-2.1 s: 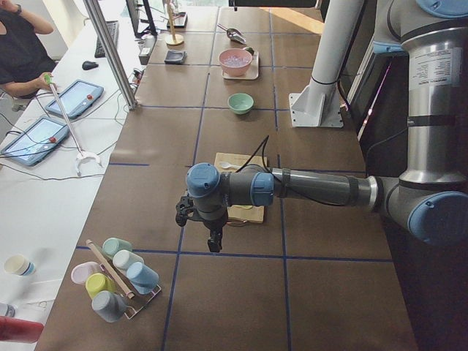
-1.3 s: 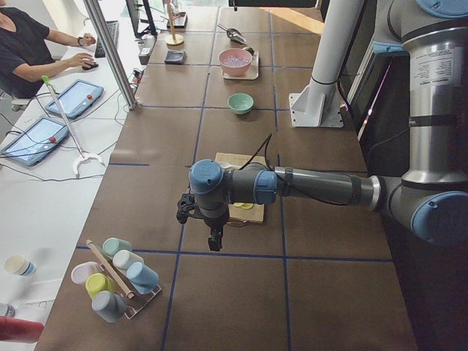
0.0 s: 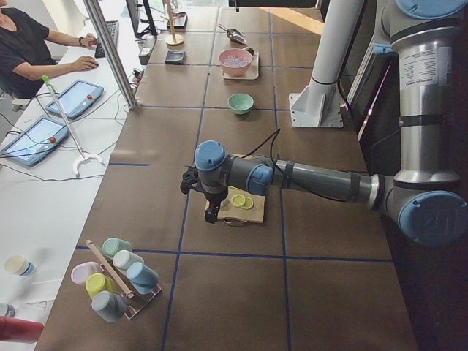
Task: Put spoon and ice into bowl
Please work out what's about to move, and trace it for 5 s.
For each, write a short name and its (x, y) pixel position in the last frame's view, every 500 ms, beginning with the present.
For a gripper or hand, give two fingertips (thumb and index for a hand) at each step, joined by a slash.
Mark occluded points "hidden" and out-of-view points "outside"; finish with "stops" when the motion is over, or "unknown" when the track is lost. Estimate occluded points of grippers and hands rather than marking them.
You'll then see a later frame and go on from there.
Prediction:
white plastic spoon: hidden hidden hidden (236, 167) (236, 167) (236, 167) (236, 168) (236, 168) (239, 159) (244, 138) (249, 118)
robot's left gripper: (215, 220)/(223, 198) (219, 188)/(225, 169) (226, 172)/(232, 157) (231, 171)/(237, 157) (232, 172)/(237, 160) (232, 173)/(236, 162) (232, 173)/(236, 163) (233, 172)/(235, 166) (234, 169)/(235, 166) (234, 148)/(234, 146) (248, 119)/(248, 117)

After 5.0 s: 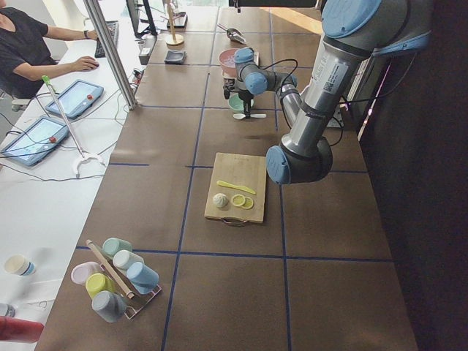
white plastic spoon: (249, 116) (249, 104) stops
human hand on the right: (96, 39)/(102, 35) (75, 49)/(80, 46) (63, 55)/(67, 52) outside outside outside outside outside outside outside outside
robot's left gripper: (249, 118)/(249, 116) (250, 103)/(250, 101) (248, 101)/(248, 100) (245, 99)/(245, 98) (244, 101)/(244, 97) (240, 100)/(240, 93) (235, 108)/(235, 100) (235, 119)/(236, 110) stops
robot's right gripper: (240, 12)/(237, 7) (240, 12)/(237, 8) (240, 12)/(237, 8) (240, 12)/(237, 8) (240, 12)/(237, 8) (238, 12)/(236, 8) (234, 25)/(235, 20) (237, 49)/(237, 42) (237, 61)/(237, 53) (237, 64)/(237, 57) (237, 64)/(237, 58)

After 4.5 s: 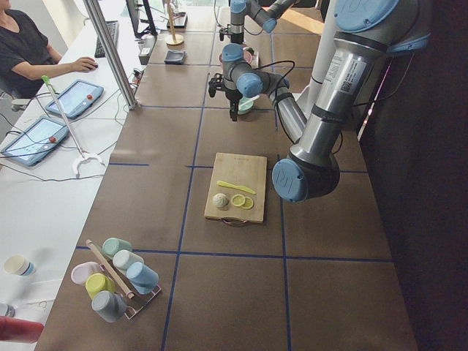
human hand on the left: (90, 61)/(97, 64) (90, 61)/(97, 64) (90, 61)/(97, 64) (90, 61)/(97, 64) (90, 61)/(97, 64) (90, 61)/(97, 64) (88, 61)/(95, 61) (86, 60)/(94, 58) (85, 57)/(92, 54) (88, 55)/(95, 51) (89, 54)/(97, 50)
robot's left gripper: (235, 121)/(236, 111) (235, 121)/(237, 111) (235, 122)/(237, 109) (235, 122)/(237, 108) (234, 122)/(237, 107) (235, 123)/(237, 108) (235, 123)/(237, 109) (235, 123)/(237, 109) (229, 134)/(233, 120) (217, 163)/(225, 147) (196, 208)/(208, 188)
robot's right gripper: (237, 64)/(237, 57) (237, 64)/(237, 58) (237, 63)/(237, 60) (236, 62)/(236, 60) (243, 77)/(243, 75) (240, 96)/(241, 94) (240, 102)/(241, 101) (238, 103)/(241, 97) (231, 74)/(236, 69) (228, 40)/(230, 35) (232, 20)/(231, 13)

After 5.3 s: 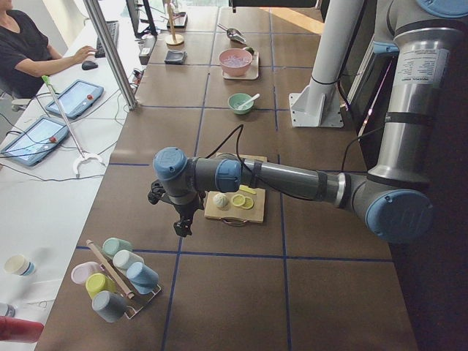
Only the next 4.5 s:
human hand on the left: (89, 54)/(97, 50) (90, 59)/(98, 60) (91, 61)/(98, 64) stops
robot's left gripper: (190, 233)/(202, 210) (191, 233)/(200, 209) (197, 241)/(205, 216) (207, 244)/(215, 220) (218, 245)/(226, 220) (221, 253)/(228, 227) (227, 255)/(231, 229) stops

